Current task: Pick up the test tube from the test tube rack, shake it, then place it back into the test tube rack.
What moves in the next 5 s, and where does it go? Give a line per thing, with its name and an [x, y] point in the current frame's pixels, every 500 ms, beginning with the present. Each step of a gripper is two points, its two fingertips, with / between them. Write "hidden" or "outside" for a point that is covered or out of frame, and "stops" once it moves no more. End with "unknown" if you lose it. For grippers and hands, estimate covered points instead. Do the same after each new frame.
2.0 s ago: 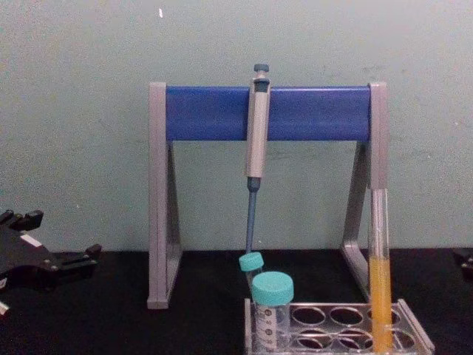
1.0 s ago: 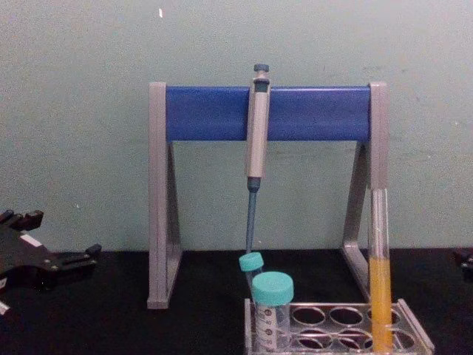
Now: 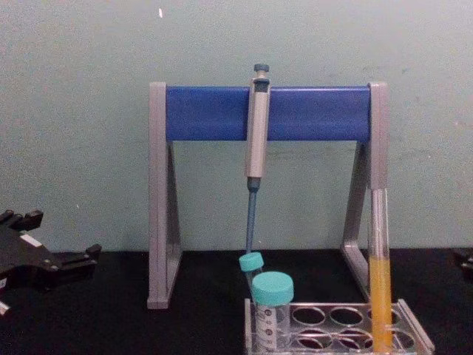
glass test tube with orange liquid: [381, 277] [381, 277] [381, 277] [381, 277] [381, 277] [381, 277] [381, 277] [380, 276] [378, 274] [376, 272] [373, 264]
robot's right gripper: [460, 255]/outside [460, 255]/outside [441, 246]/outside [391, 241]/[444, 220] [368, 252]/[419, 235] [351, 259]/[399, 244] [344, 262]/[391, 247] [348, 260]/[386, 247] [361, 256]/[377, 251] [362, 254]/[373, 250] [355, 240]/[366, 235]

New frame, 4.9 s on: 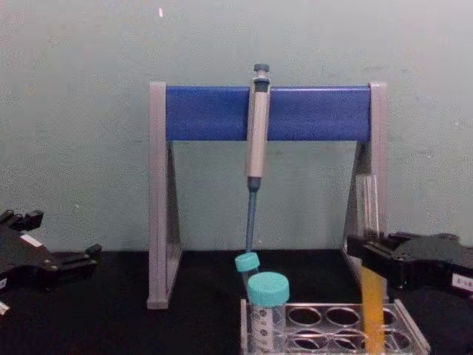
glass test tube with orange liquid: [371, 266] [379, 257] [380, 209] [353, 167] [338, 163] [375, 179] [339, 186] [335, 176] [362, 183] [341, 191] [342, 192]
robot's right gripper: [353, 243]/[365, 238] [362, 231]/[374, 227] [364, 184]/[376, 179] [338, 144]/[349, 139] [324, 139]/[335, 135] [359, 153]/[371, 149] [316, 161]/[328, 157] [321, 150]/[332, 147] [361, 159]/[373, 156] [342, 171]/[355, 168] [307, 156]/[318, 153]

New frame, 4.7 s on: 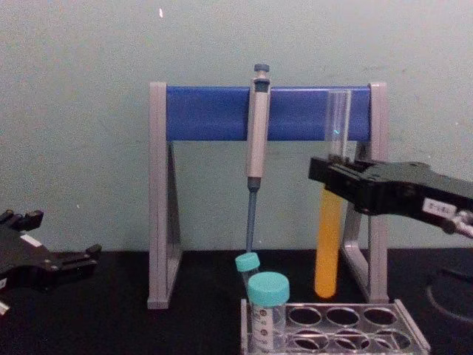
glass test tube with orange liquid: [332, 194] [349, 191] [367, 189] [343, 188] [330, 181] [348, 179] [356, 180] [356, 179] [364, 184] [378, 195] [392, 205]
robot's right gripper: [315, 165]/[327, 162] [318, 154]/[329, 150] [352, 160]/[364, 156] [329, 165]/[341, 161] [305, 154]/[317, 150] [339, 154]/[351, 150] [342, 155]/[353, 151] [342, 154]/[354, 151] [342, 149]/[354, 146] [356, 155]/[368, 151] [376, 181]/[389, 177]

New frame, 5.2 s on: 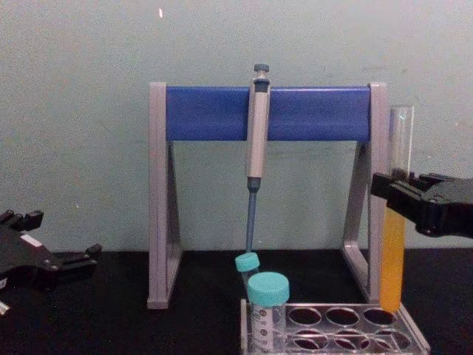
glass test tube with orange liquid: [396, 209] [391, 218] [388, 237] [387, 257] [384, 270] [383, 275] stops
robot's right gripper: [379, 182]/[392, 178] [374, 190]/[387, 186] [371, 207]/[384, 204] [371, 232]/[383, 228] [368, 248]/[380, 243] [366, 257]/[379, 252] [363, 256]/[381, 251] [350, 259]/[392, 245] [345, 261]/[398, 243] [377, 270]/[433, 251] [444, 287]/outside

